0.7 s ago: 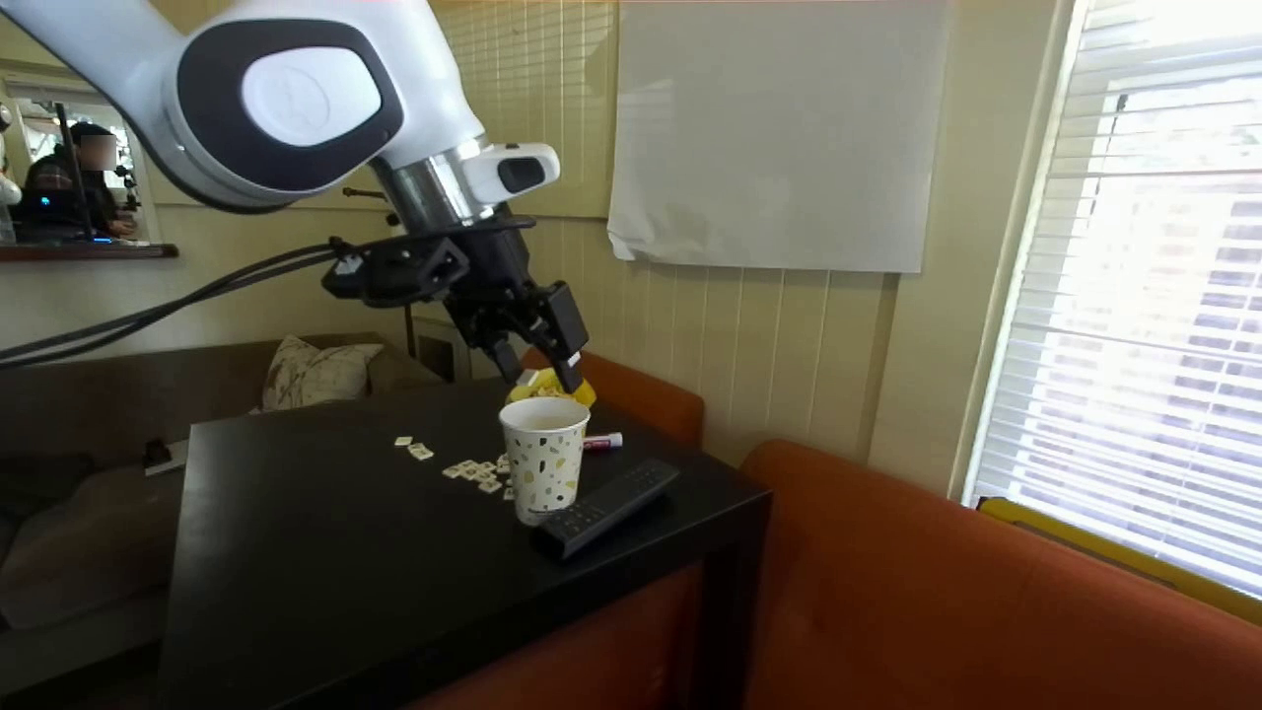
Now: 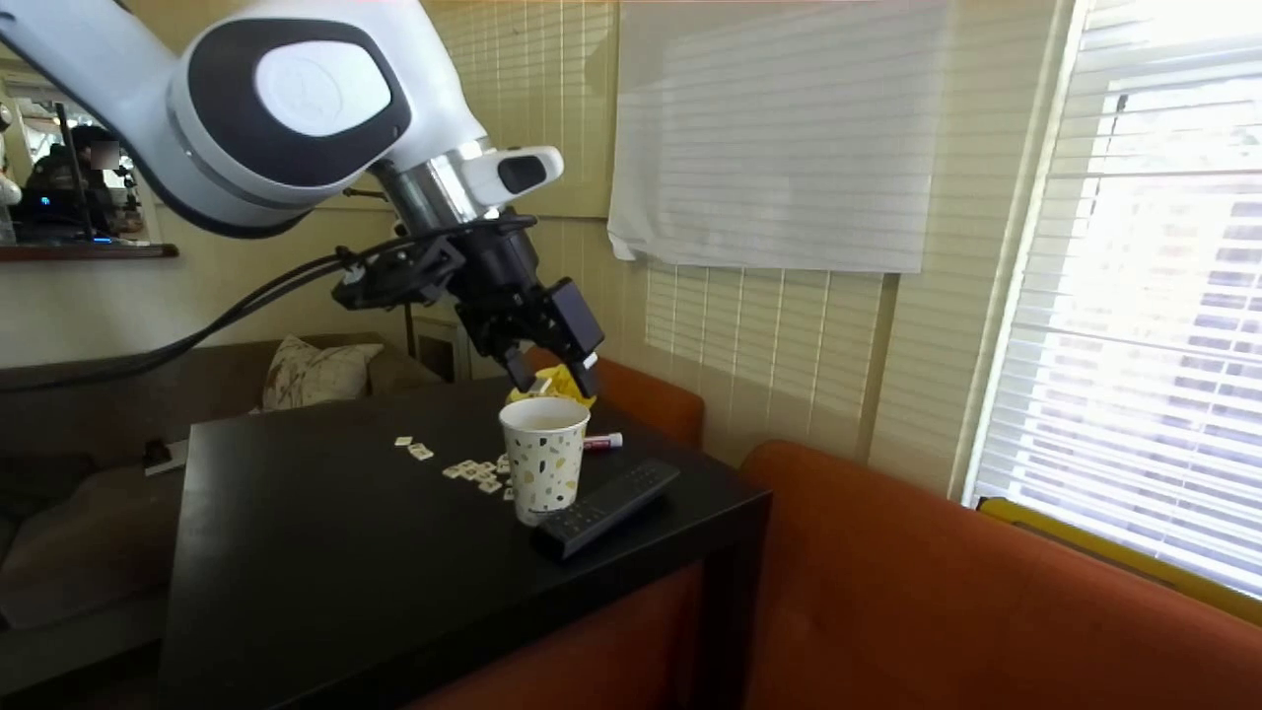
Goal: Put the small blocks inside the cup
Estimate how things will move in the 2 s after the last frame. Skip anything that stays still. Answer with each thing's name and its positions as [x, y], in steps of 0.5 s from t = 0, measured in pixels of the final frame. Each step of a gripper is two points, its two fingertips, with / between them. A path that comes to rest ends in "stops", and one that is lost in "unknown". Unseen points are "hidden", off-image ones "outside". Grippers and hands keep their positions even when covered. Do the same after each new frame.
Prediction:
gripper: [591, 391]/[532, 388] [587, 397]/[529, 394] [587, 395]/[530, 391] [571, 391]/[515, 379] [459, 363]/[400, 326]

